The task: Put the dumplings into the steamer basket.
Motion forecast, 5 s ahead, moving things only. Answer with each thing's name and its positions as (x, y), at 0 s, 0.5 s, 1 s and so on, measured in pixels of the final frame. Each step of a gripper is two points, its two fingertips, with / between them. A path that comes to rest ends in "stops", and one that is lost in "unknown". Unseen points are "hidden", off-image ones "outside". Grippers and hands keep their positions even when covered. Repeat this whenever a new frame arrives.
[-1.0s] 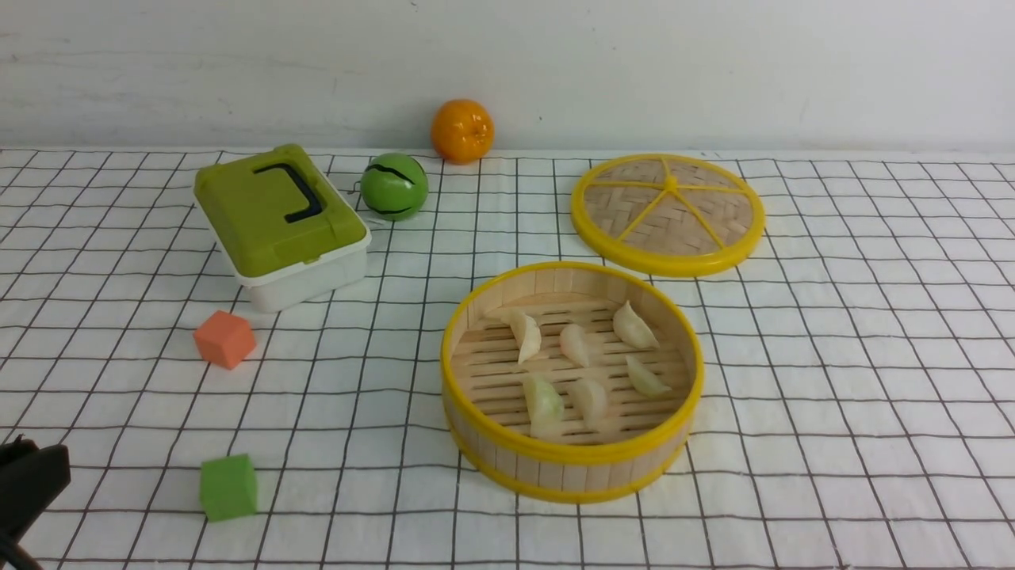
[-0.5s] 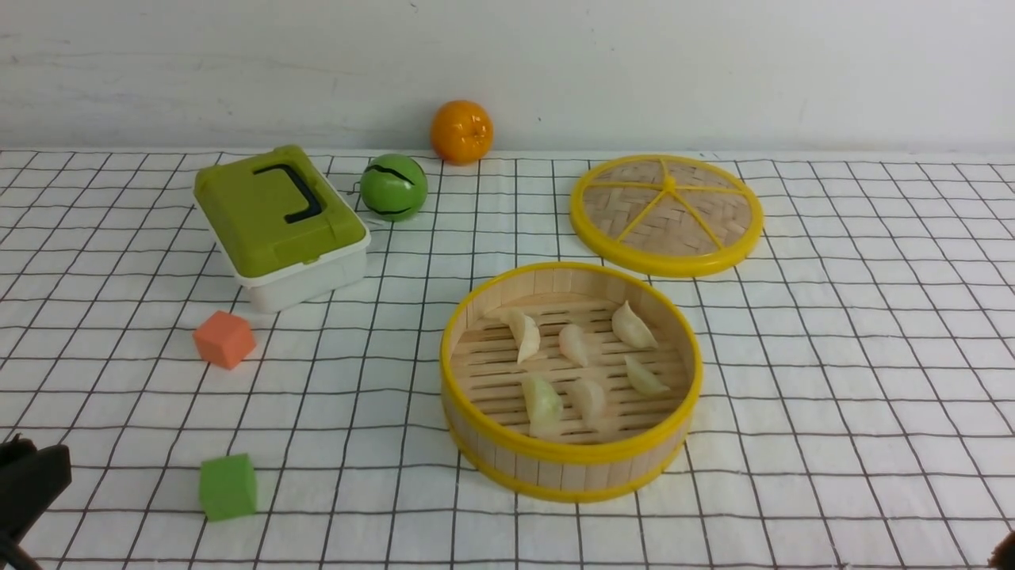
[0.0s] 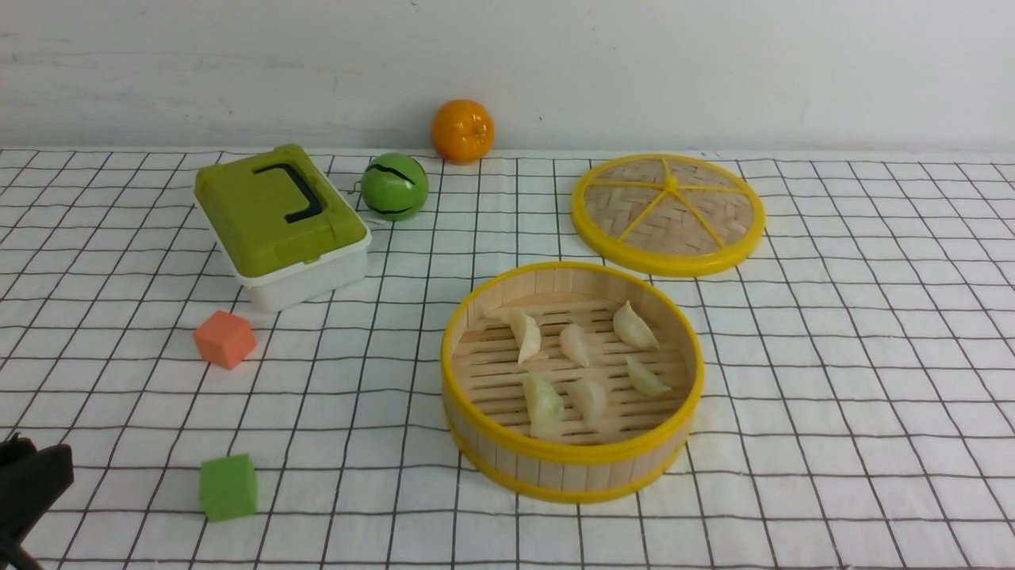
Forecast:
robot's left gripper: (36, 441)/(69, 448) (35, 440)/(70, 448) (34, 440)/(71, 448) (33, 440)/(72, 449) (29, 461)/(70, 471) outside outside outside stops

